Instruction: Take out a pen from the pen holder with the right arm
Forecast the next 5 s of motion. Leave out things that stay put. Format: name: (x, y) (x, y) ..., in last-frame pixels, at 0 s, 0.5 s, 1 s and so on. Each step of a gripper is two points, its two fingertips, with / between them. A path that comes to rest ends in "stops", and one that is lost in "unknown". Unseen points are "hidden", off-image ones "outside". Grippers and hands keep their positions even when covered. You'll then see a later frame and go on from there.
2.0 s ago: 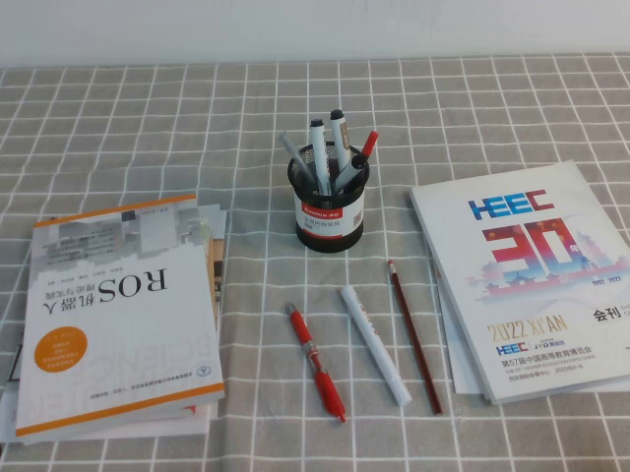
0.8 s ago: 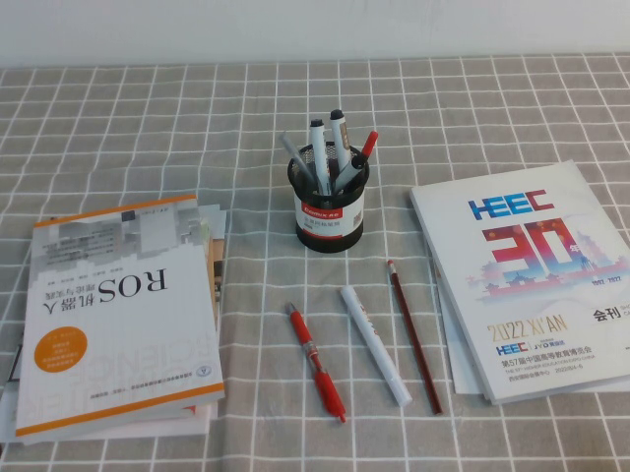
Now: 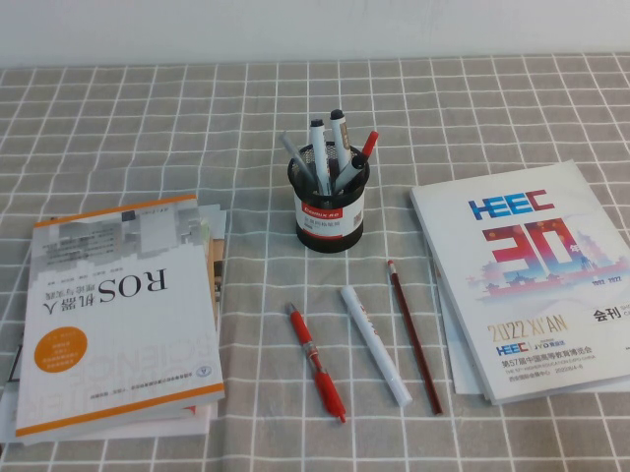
black robot gripper: outside outside outside (442, 323)/(451, 315) (366, 285)/(376, 277) (362, 199)/(376, 197) (355, 170)/(380, 161) (346, 177)/(386, 154) (338, 164)/(378, 144) (330, 151)/(370, 134) (332, 155)/(366, 140)

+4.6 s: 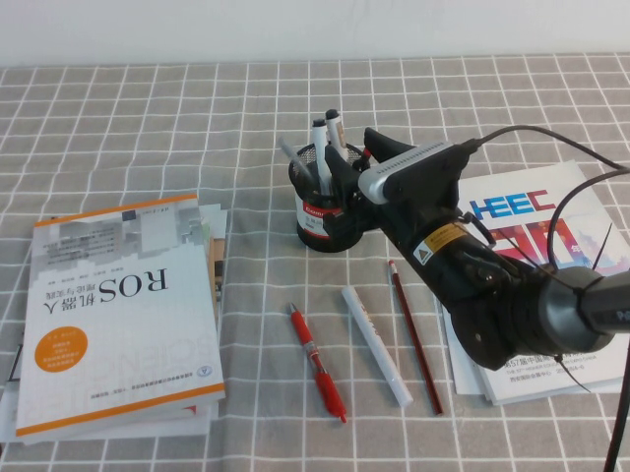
white marker with black cap: (337, 188) (336, 188) (336, 189) (336, 188) (334, 178) (345, 189) (386, 249) (407, 308) (349, 361) (347, 353) (341, 355)
black robot gripper: (329, 148)/(368, 132) (332, 156)/(366, 142) (336, 164)/(363, 151) (340, 167)/(362, 157) (345, 150)/(363, 142) (356, 147)/(375, 140) (384, 193)/(403, 188) (391, 243)/(410, 238) (316, 308)/(333, 299) (309, 304)/(327, 295) (321, 294)/(340, 285)

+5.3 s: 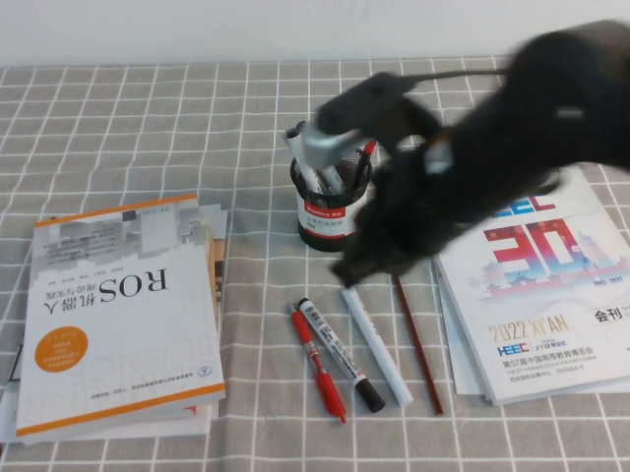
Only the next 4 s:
black robot gripper: (343, 280)/(360, 272) (406, 306)/(434, 328) (469, 332)/(507, 383) outside outside outside outside outside outside

